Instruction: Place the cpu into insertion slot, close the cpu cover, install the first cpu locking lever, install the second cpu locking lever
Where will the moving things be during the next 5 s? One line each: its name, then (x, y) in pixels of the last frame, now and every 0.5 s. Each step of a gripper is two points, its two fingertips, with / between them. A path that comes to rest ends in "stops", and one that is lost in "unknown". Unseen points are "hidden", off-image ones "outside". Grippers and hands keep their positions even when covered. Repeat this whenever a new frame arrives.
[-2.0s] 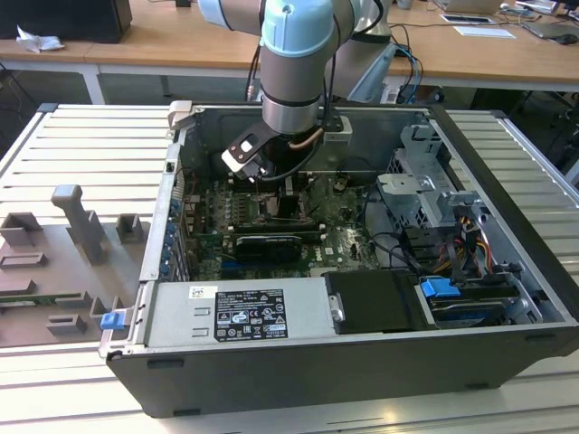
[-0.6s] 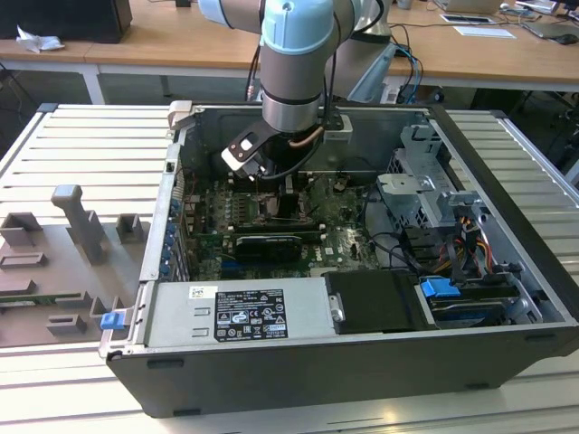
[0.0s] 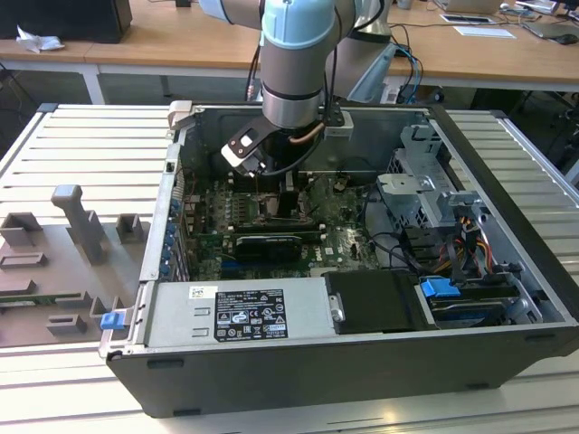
gripper: (284, 217)/(282, 196) (283, 210)/(282, 203) (283, 206)/(283, 206) (283, 206)/(283, 206) (283, 206)/(283, 206) (283, 205)/(283, 204) (286, 204)/(286, 204) (287, 198)/(287, 197) (290, 193)/(290, 193) (291, 181)/(291, 181) (293, 169)/(293, 169)

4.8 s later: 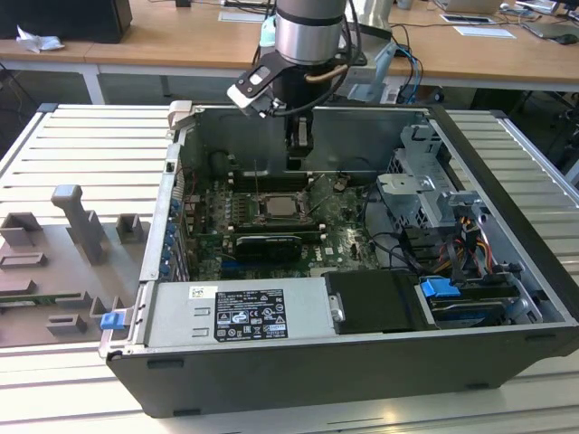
gripper: (292, 171)/(292, 171) (297, 169)/(297, 169) (308, 169)/(307, 169) (311, 173)/(311, 173) (313, 176)/(313, 176) (316, 178)/(315, 178) (320, 181)/(320, 181) (324, 182)/(324, 182) (334, 182)/(334, 182) (340, 185)/(340, 185) (333, 186)/(333, 186)

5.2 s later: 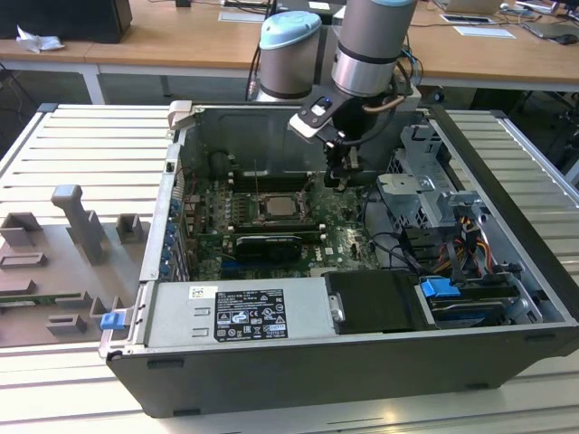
metal CPU socket cover: (308, 193) (306, 192) (305, 192) (304, 192) (303, 192) (302, 192) (301, 192) (295, 196) (281, 206) stops
gripper: (330, 186)/(330, 186) (325, 186)/(325, 186) (321, 186)/(321, 186) (320, 186)/(320, 186) (319, 186)/(319, 186) (317, 186)/(317, 186) (315, 187)/(315, 186) (314, 187)/(314, 186) stops

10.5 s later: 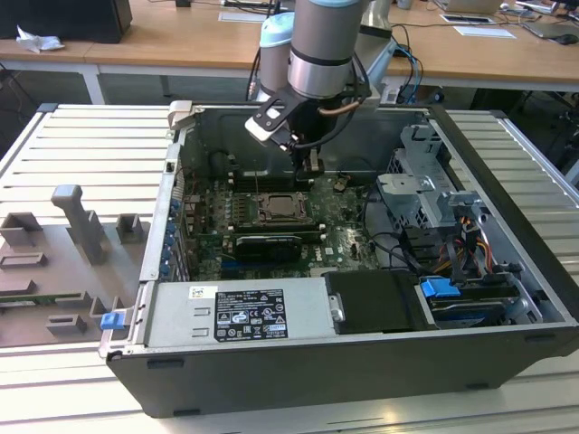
gripper: (298, 189)/(298, 188) (292, 190)/(292, 190) (288, 191)/(288, 191) (287, 192)/(287, 191) (286, 192)/(286, 191) (286, 190)/(286, 190) (286, 186)/(286, 186) (287, 179)/(287, 178) stops

